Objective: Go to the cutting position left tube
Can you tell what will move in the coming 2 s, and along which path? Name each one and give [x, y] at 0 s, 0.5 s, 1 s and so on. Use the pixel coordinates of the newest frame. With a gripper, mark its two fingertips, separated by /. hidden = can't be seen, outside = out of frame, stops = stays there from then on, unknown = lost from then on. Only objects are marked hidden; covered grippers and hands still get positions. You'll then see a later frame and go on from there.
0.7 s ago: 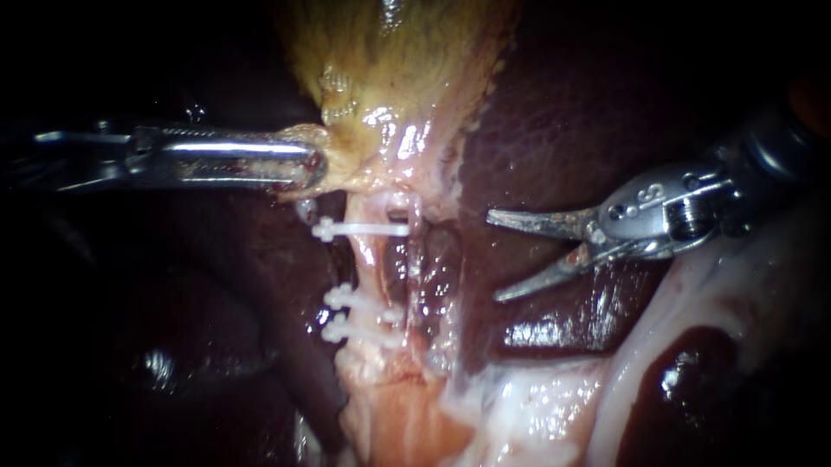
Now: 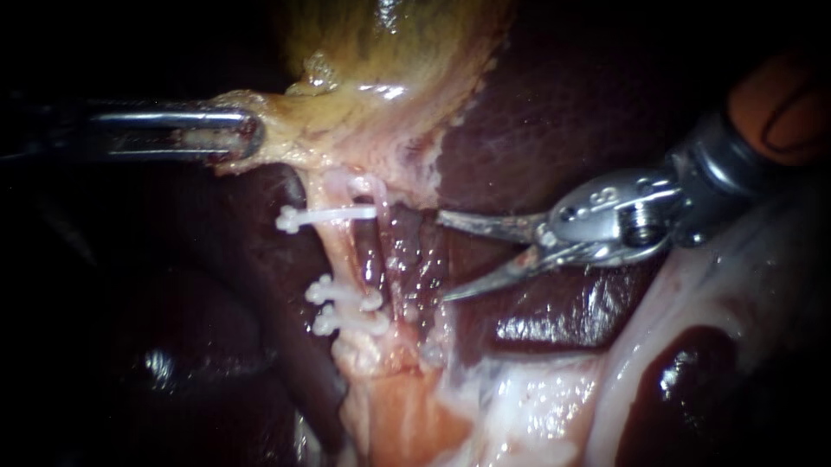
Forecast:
pale duct with white clips: [340, 259] [341, 260] [338, 262] [331, 266] [324, 269]
right gripper: [438, 217]/[441, 298] [386, 233]/[376, 305] [336, 245]/[321, 311] [289, 252]/[282, 316] [242, 258]/[244, 321]

